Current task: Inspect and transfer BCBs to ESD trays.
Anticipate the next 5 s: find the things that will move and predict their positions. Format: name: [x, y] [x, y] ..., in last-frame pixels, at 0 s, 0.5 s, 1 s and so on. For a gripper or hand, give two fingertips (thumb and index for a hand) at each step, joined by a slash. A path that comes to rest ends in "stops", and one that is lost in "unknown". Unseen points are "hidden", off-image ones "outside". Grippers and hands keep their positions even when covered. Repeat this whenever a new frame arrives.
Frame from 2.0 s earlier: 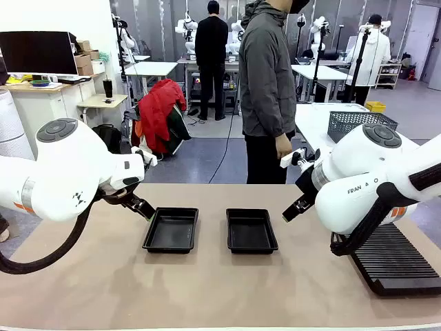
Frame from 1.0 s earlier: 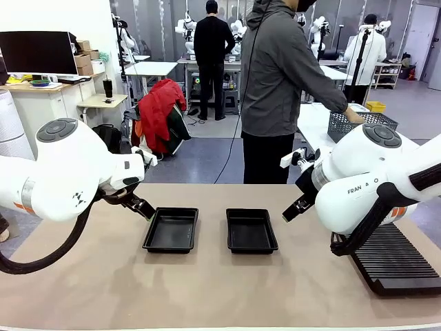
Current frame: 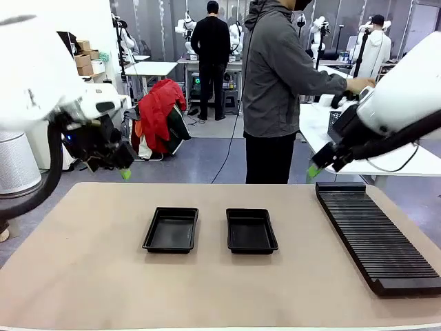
hand on the left: [371, 83]/[376, 87] [347, 74]/[351, 79] [332, 81]/[335, 85] [337, 83]/[340, 86] [341, 84]/[344, 88] [341, 84]/[344, 88] [343, 84]/[346, 89] [343, 86]/[346, 93] [345, 80]/[350, 89] stops
hand on the right: outside [338, 74]/[346, 71] [339, 85]/[356, 77] [335, 83]/[346, 77] [332, 81]/[337, 78] [331, 81]/[337, 79] [331, 82]/[337, 80] [331, 82]/[337, 80] outside outside outside
robot's left gripper: [126, 175]/[96, 168] [117, 138]/[85, 146] [105, 115]/[75, 130] [103, 102]/[74, 122] [103, 99]/[74, 119] [101, 101]/[73, 124] [98, 101]/[69, 125] [99, 98]/[70, 122] [110, 82]/[76, 102] [108, 83]/[72, 100] [108, 83]/[70, 99]
robot's right gripper: [336, 168]/[314, 172] [380, 147]/[358, 136] [406, 130]/[386, 108] [412, 124]/[391, 102] [413, 125]/[391, 103] [419, 126]/[396, 104] [424, 123]/[401, 102] [424, 123]/[401, 102] [430, 114]/[407, 93] [437, 113]/[413, 92] [438, 114]/[414, 93]

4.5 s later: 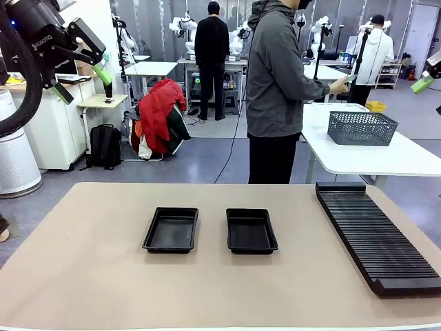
green circuit board: [349, 79] [347, 80] [345, 81] [335, 90] [311, 113] [287, 136] [320, 169] [353, 201] [368, 216] stops
hand on the left: [346, 78]/[348, 88] [346, 79]/[347, 87] [346, 80]/[347, 87] [336, 88]/[335, 96] [311, 107]/[307, 119] [287, 126]/[279, 143] [259, 143]/[253, 154] [231, 159]/[226, 165] [218, 167]/[214, 170] [210, 171]/[207, 174] [205, 181]/[201, 185]
hand on the right: outside outside outside outside outside [291, 128]/[296, 131] [322, 160]/[327, 163] [354, 192]/[359, 195] [369, 206]/[373, 212] [358, 170]/[365, 169] [299, 161]/[302, 165]

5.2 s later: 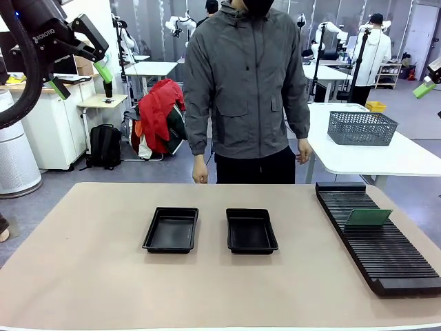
green circuit board: hidden hidden hidden hidden hidden hidden hidden [358, 106] [352, 94] [349, 86] [352, 86]
hand on the left: [206, 181]/[203, 185] [223, 182]/[219, 186] [257, 175]/[253, 179] [300, 135]/[299, 141] [345, 117]/[348, 122] [361, 123]/[365, 128] [363, 114]/[366, 120] [366, 99]/[368, 106] [356, 90]/[359, 96] [346, 87]/[349, 93] [338, 93]/[340, 99]
hand on the right: [298, 160]/[301, 164] [292, 153]/[294, 157] outside outside outside outside outside outside outside [339, 82]/[349, 77] [342, 84]/[357, 74]
robot's right gripper: [439, 117]/[415, 97] [432, 125]/[409, 119] [416, 140]/[405, 152] [397, 160]/[404, 179] [390, 176]/[406, 196] [381, 192]/[397, 212] [368, 201]/[383, 221] [366, 204]/[380, 225] [365, 204]/[380, 224] [364, 206]/[377, 224] [366, 210]/[376, 224]

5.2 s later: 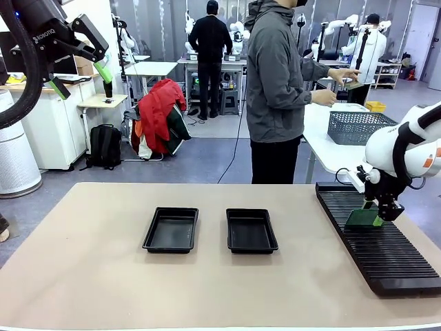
green circuit board: [369, 217] [368, 217] [368, 217] [368, 216] [370, 209] [384, 181] [401, 154] [402, 146] [402, 146] [402, 146] [390, 144]
green circuit board: [353, 85] [349, 85] [345, 85] [343, 85] [341, 85] [341, 86] [341, 86] [342, 86] [342, 80] [342, 77] [336, 84]
hand on the left: [335, 96]/[336, 101] [338, 90]/[340, 95] [342, 83]/[343, 88] [341, 84]/[343, 89] [341, 84]/[343, 89] [341, 83]/[343, 88] [340, 85]/[341, 92] [342, 87]/[343, 94] [342, 82]/[342, 89] [342, 79]/[342, 86] [335, 81]/[337, 91]
hand on the right: [342, 85]/[360, 72] [340, 83]/[352, 78] [338, 82]/[345, 83] [334, 81]/[341, 81] [331, 80]/[338, 79] [330, 80]/[337, 79] [329, 81]/[334, 79] [327, 81]/[332, 79] outside outside [317, 81]/[324, 80]
robot's right gripper: [366, 211]/[375, 224] [368, 213]/[373, 221] [369, 216]/[371, 219] [370, 217]/[370, 218] [372, 210]/[372, 210] [388, 179]/[389, 180] [404, 153]/[404, 153] [403, 146]/[404, 146] [403, 146]/[404, 146] [403, 146]/[404, 146] [393, 145]/[393, 145]

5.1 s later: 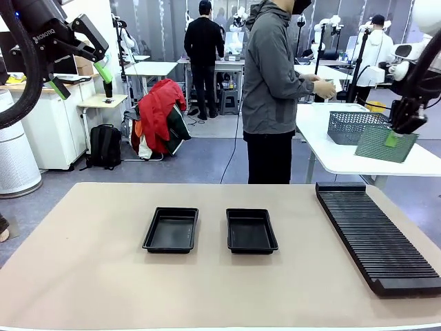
green circuit board: [387, 144] [336, 151] [281, 169] [228, 194] [193, 206] [176, 217] [171, 224] [169, 227] [168, 230] [169, 232] [173, 233]
green circuit board: [334, 85] [324, 87] hidden hidden hidden hidden hidden hidden hidden hidden hidden
hand on the left: [333, 82]/[336, 92] [329, 84]/[329, 93] [329, 85]/[335, 93] outside [287, 151]/[283, 157] [280, 154]/[275, 160] outside outside outside outside outside
robot's right gripper: [385, 145]/[385, 145] [336, 153]/[336, 153] [280, 170]/[280, 170] [227, 194]/[226, 194] [191, 206]/[191, 205] [176, 215]/[175, 214] [171, 225]/[170, 224] [171, 226]/[171, 226] [173, 227]/[169, 224] [179, 229]/[164, 217] [195, 224]/[170, 212]

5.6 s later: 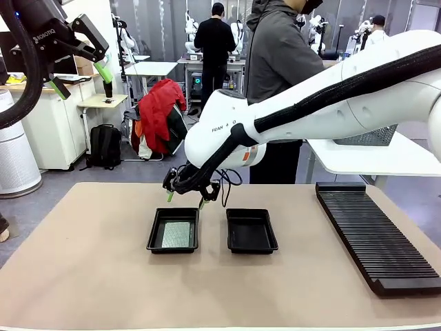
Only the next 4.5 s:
robot's left gripper: [108, 81]/[70, 96] [108, 81]/[70, 96] [108, 81]/[70, 96] [108, 81]/[70, 96] [108, 81]/[70, 96] [111, 85]/[72, 99] [121, 121]/[85, 130] [137, 150]/[102, 157] [151, 171]/[119, 176] [163, 184]/[132, 187]
robot's right gripper: [199, 207]/[171, 199] [206, 210]/[176, 204] [206, 210]/[177, 204] [206, 210]/[177, 204] [206, 210]/[177, 204] [206, 208]/[176, 202] [210, 199]/[182, 188] [216, 195]/[189, 180] [222, 194]/[197, 176] [232, 196]/[208, 177]

